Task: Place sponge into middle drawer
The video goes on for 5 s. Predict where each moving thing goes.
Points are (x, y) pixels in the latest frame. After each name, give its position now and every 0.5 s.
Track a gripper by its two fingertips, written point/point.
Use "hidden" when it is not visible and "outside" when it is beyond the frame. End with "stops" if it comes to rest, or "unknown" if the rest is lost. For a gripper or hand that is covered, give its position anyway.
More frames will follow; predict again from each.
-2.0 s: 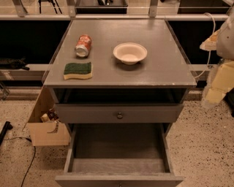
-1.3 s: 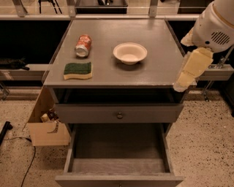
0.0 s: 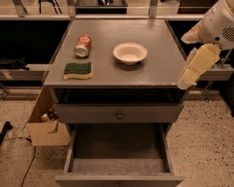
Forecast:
robot gripper: (182, 86)/(182, 39) outside outside outside outside (218, 65)/(210, 18) (205, 65)/(197, 19) (187, 65)/(179, 20) (169, 66)/(160, 22) (151, 61)/(144, 18) (133, 56)/(129, 15)

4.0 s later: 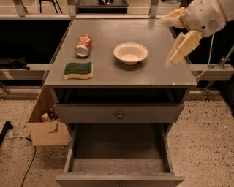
robot gripper: (169, 66)/(160, 22) (151, 61)/(144, 18) (133, 56)/(129, 15) (118, 51)/(117, 11) (105, 43)/(109, 9) (96, 50)/(102, 18) (90, 58)/(97, 27) (87, 66)/(94, 33) (84, 69)/(90, 38) (80, 74)/(85, 44) (77, 77)/(82, 48)

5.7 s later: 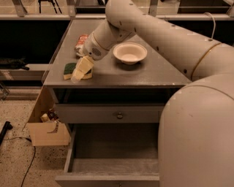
green and yellow sponge: (78, 71) (78, 72) (78, 72) (78, 69) (79, 61) (78, 67) (78, 69) stops
robot gripper: (75, 80)/(79, 51) (74, 75)/(76, 59) (74, 71)/(75, 64) (75, 71)/(75, 62) (74, 80)/(78, 53) (75, 80)/(80, 51) (75, 79)/(81, 49) (76, 80)/(82, 51) (75, 78)/(78, 59) (75, 76)/(76, 62) (75, 76)/(76, 62)

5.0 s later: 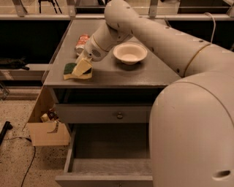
green and yellow sponge: (78, 71) (81, 72) (88, 76) (103, 86) (117, 104) (115, 109) (114, 119) (114, 131) (114, 130) (114, 138) (113, 141)
robot gripper: (75, 76)/(76, 62) (77, 77)/(79, 63) (84, 80)/(88, 65) (98, 91)/(103, 75) (112, 108)/(120, 92) (110, 114)/(118, 98) (108, 123)/(117, 109) (109, 133)/(118, 121) (108, 132)/(117, 120) (108, 141)/(118, 129) (108, 144)/(118, 131)

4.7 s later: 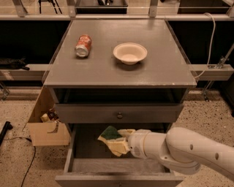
green and yellow sponge: (114, 141) (113, 141) (116, 139) (120, 137) (121, 140) (121, 142) (121, 144) (119, 147) (119, 151) (121, 155) (121, 154)
robot gripper: (108, 144)/(118, 131) (107, 144)/(118, 131) (111, 142)/(120, 129) (114, 140)/(123, 128) (115, 142)/(124, 131) (116, 144)/(125, 133) (116, 146)/(124, 135) (114, 149)/(122, 138) (115, 153)/(123, 143) (116, 156)/(125, 147) (116, 155)/(124, 147)

